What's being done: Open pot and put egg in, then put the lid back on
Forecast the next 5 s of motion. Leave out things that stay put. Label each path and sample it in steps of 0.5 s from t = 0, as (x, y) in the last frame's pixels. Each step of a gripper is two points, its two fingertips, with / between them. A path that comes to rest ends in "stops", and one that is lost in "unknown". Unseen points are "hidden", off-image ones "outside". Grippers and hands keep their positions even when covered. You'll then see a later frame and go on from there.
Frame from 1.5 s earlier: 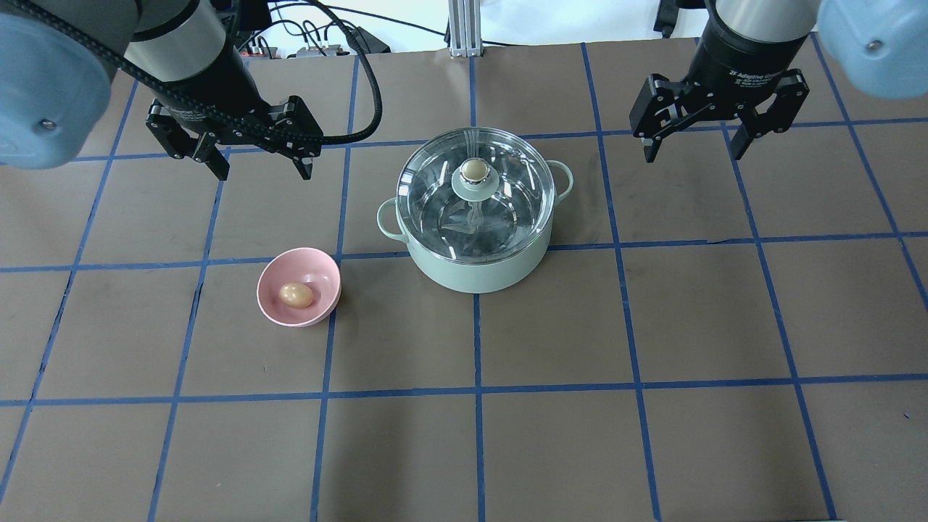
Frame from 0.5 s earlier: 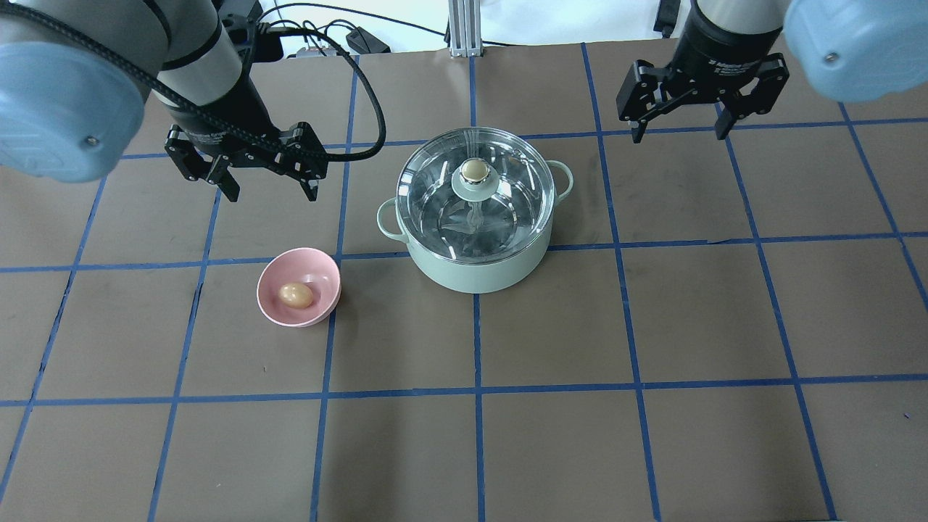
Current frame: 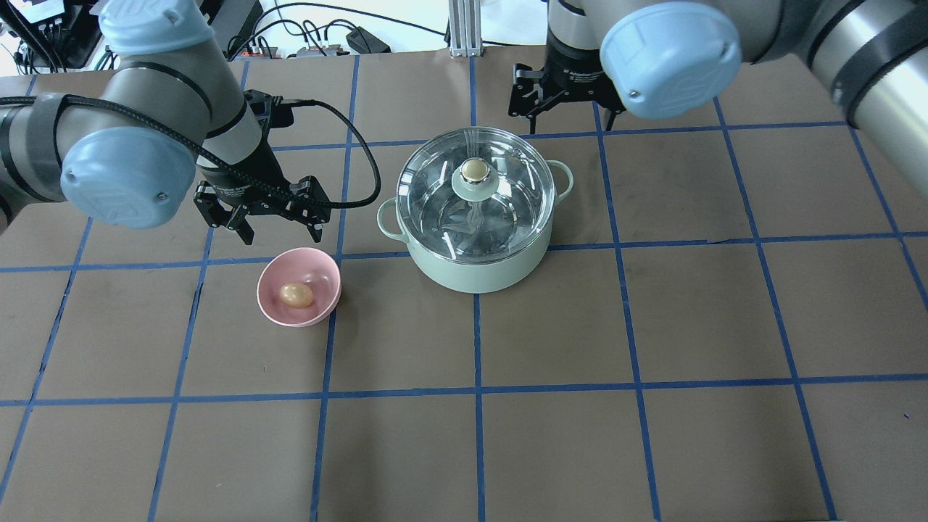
glass pot lid: (476, 194) (476, 194) (476, 194) (476, 194) (474, 196) (472, 197) (527, 179) (606, 154) (685, 129) (713, 130) (738, 132)
brown egg: (297, 294) (297, 294) (297, 294) (297, 294) (299, 297) (301, 299) (299, 292) (296, 280) (293, 268) (351, 234) (413, 199)
robot's left gripper: (254, 240)/(316, 237) (270, 255)/(324, 252) (279, 291)/(331, 288) (279, 295)/(330, 292) (281, 298)/(332, 294) (283, 299)/(333, 295) (287, 299)/(331, 296) (293, 299)/(326, 297) (280, 271)/(315, 268) (294, 216)/(332, 210) (385, 173)/(422, 162)
robot's right gripper: (535, 128)/(603, 127) (465, 134)/(527, 137) (448, 149)/(507, 151) (444, 163)/(502, 165) (447, 170)/(498, 171) (454, 175)/(485, 176) (454, 164)/(487, 165) (527, 126)/(564, 127) (655, 104)/(695, 102) (730, 106)/(770, 101) (735, 108)/(775, 104)

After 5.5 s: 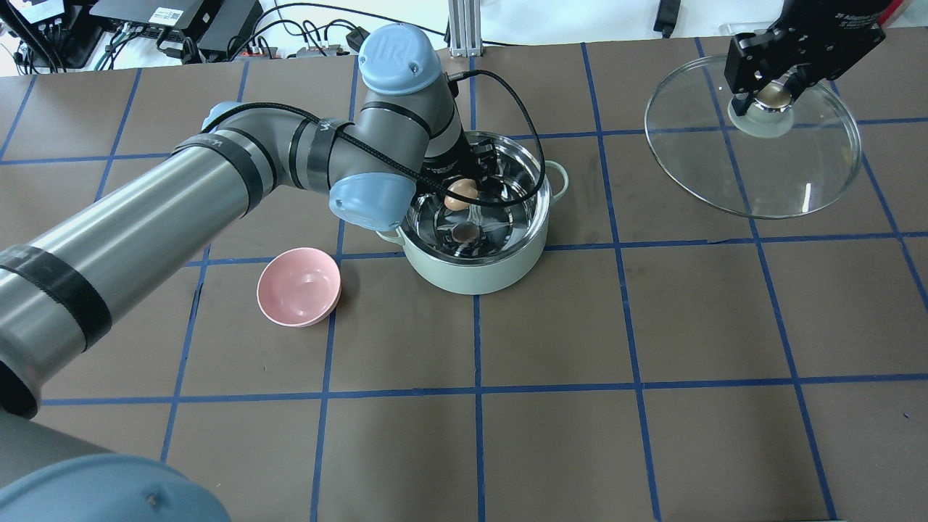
glass pot lid: (753, 136) (753, 138) (750, 138) (729, 139) (650, 142) (566, 162) (493, 185) (480, 194) (474, 197) stops
brown egg: (461, 193) (472, 210) stops
robot's left gripper: (444, 195)/(477, 184) (453, 211)/(486, 202) (444, 204)/(495, 190) (423, 190)/(485, 175) (375, 212)/(451, 196) (311, 191)/(391, 185) (223, 156)/(300, 156) (206, 153)/(281, 155) (206, 155)/(281, 157) stops
robot's right gripper: (735, 112)/(774, 108) (734, 114)/(774, 110) (734, 114)/(774, 110) (727, 114)/(767, 111) (649, 115)/(689, 116) (530, 132)/(567, 136) (474, 156)/(508, 161) (457, 169)/(490, 174) (455, 174)/(487, 179) stops

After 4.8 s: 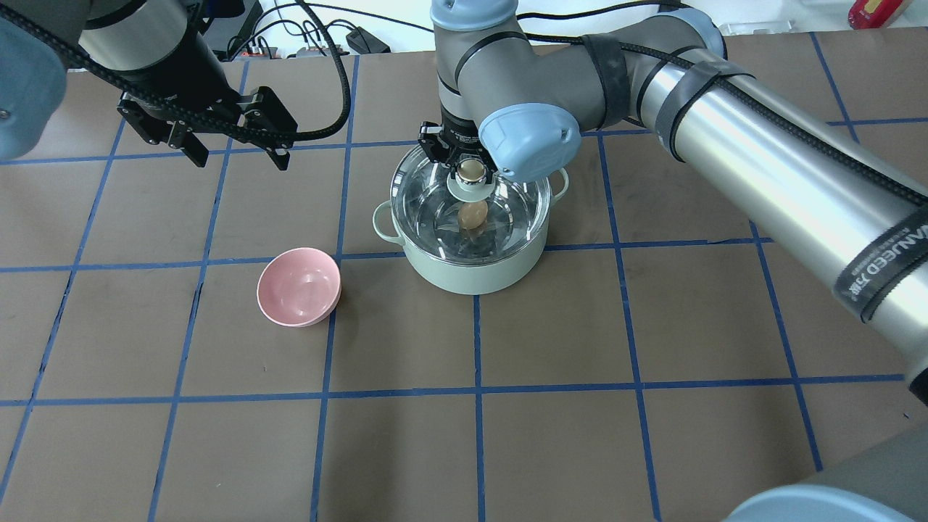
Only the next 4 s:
robot's right gripper: (452, 172)/(484, 177) (452, 173)/(483, 178) (453, 175)/(483, 180) (453, 176)/(483, 181) (452, 177)/(483, 182) (444, 172)/(492, 180) (450, 164)/(508, 174) (523, 144)/(594, 151) (619, 125)/(698, 128)

